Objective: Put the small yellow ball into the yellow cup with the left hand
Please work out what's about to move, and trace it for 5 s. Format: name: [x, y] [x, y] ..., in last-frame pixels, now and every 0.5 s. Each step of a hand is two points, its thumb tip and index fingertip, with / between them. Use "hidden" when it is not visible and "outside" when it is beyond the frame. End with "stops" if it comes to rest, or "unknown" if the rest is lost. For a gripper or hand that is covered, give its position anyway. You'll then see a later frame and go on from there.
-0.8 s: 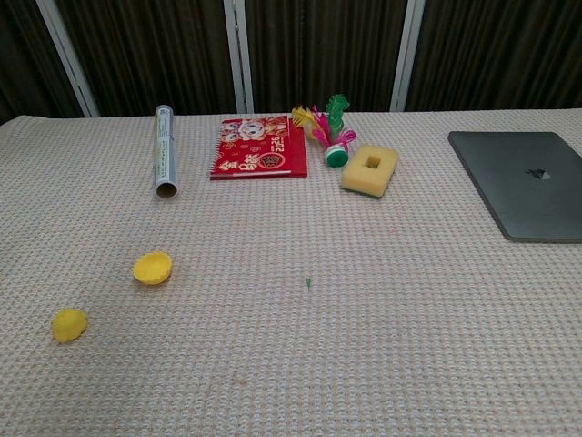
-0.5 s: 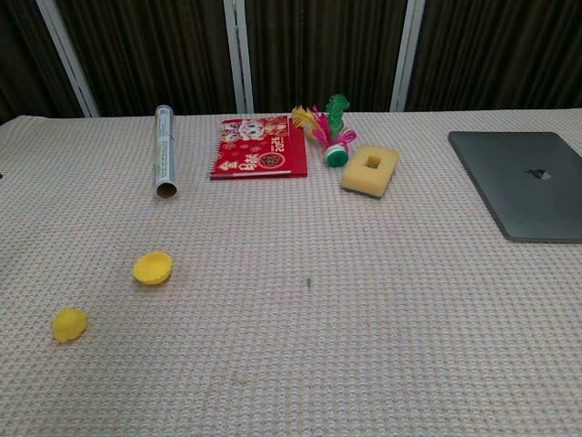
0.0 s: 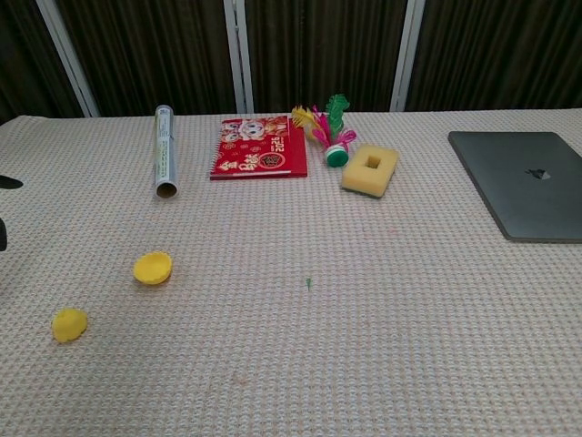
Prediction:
small yellow ball: [69, 324] [69, 324] [69, 324] [69, 324] [69, 323] [70, 321] [69, 314] [72, 288] [101, 268] [129, 264] [143, 265]
left robot hand: [0, 305]/[3, 250] [17, 332]/[37, 279] [37, 348]/[67, 298] [64, 349]/[89, 302] [75, 347]/[95, 305] [69, 342]/[82, 305] [69, 333]/[79, 299] [74, 307]/[82, 274] [103, 286]/[111, 255] [131, 282]/[138, 251] [147, 283]/[152, 253]

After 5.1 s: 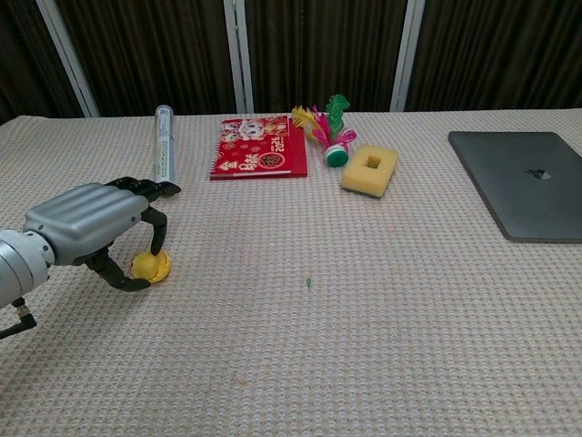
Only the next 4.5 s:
small yellow ball: [145, 266] [145, 260] [141, 254] [150, 253] [156, 242] [153, 241] [162, 248] [157, 251] stops
yellow cup: [152, 267] [153, 261] [155, 259] stops
left robot hand: [150, 283]/[155, 254] [150, 278]/[156, 249] [145, 270]/[152, 243] [154, 269]/[160, 242] [159, 259]/[165, 231] [156, 258]/[162, 230] [166, 264]/[171, 238] [150, 262]/[168, 217] [84, 245]/[109, 192] [0, 273]/[0, 223]

